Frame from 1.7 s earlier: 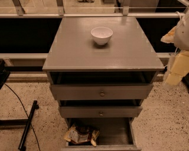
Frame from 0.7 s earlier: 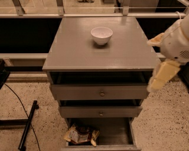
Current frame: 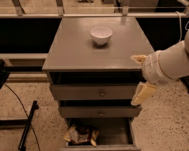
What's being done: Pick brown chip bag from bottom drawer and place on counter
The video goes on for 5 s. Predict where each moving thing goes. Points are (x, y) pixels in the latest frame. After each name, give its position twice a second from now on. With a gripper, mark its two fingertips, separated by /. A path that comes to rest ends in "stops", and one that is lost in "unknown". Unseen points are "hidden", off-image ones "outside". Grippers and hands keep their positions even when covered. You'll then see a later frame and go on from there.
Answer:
robot gripper: (131, 57)/(133, 104) (126, 56)/(129, 103) (120, 70)/(123, 113) (115, 86)/(119, 124) (115, 90)/(118, 127) (113, 94)/(115, 129) (110, 106)/(108, 136) (109, 108)/(107, 136) (106, 111)/(104, 139) (104, 113)/(101, 141) (104, 115)/(100, 143)

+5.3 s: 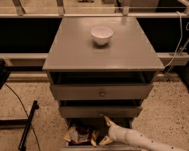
brown chip bag: (82, 135) (82, 135) (82, 135) (82, 135) (82, 135) (82, 135) (82, 135) (82, 134) (81, 132) (79, 132) (76, 134)
robot gripper: (105, 116)/(100, 144) (104, 121)/(98, 148) (103, 126)/(97, 150) (102, 126)/(96, 150) (100, 128)/(93, 150) (98, 127)/(92, 150) (97, 126)/(91, 150) (94, 129)/(89, 145) (90, 133)/(89, 137) (89, 134)/(89, 137) (87, 135)/(87, 137)

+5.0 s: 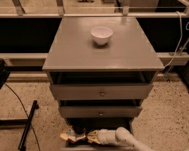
brown chip bag: (76, 134) (76, 141) (77, 145) (77, 143) (77, 137) (79, 128) (81, 119) (81, 105) (83, 93) (88, 84) (92, 74)
robot gripper: (87, 135)/(87, 137) (87, 136)/(86, 139) (86, 137)/(86, 140) (86, 134)/(86, 137) (86, 124)/(86, 127) (85, 108)/(85, 112) (83, 93)/(84, 96) (80, 75)/(81, 78) (82, 64)/(84, 67) (88, 55)/(89, 58) (94, 47)/(94, 50)

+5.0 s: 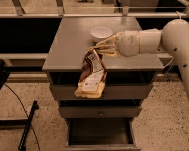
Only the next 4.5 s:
brown chip bag: (92, 74) (105, 64) (121, 56) (132, 50) (131, 49) (130, 47) (128, 46) (126, 47) (127, 50) (128, 51)
robot gripper: (94, 47)/(94, 50) (111, 40)/(111, 42) (129, 33)/(130, 35) (142, 28)/(142, 31) (142, 28)/(143, 31) (143, 28)/(143, 30) (141, 27)/(142, 30) (142, 22)/(141, 36) (151, 12)/(146, 43) (159, 3)/(151, 49)

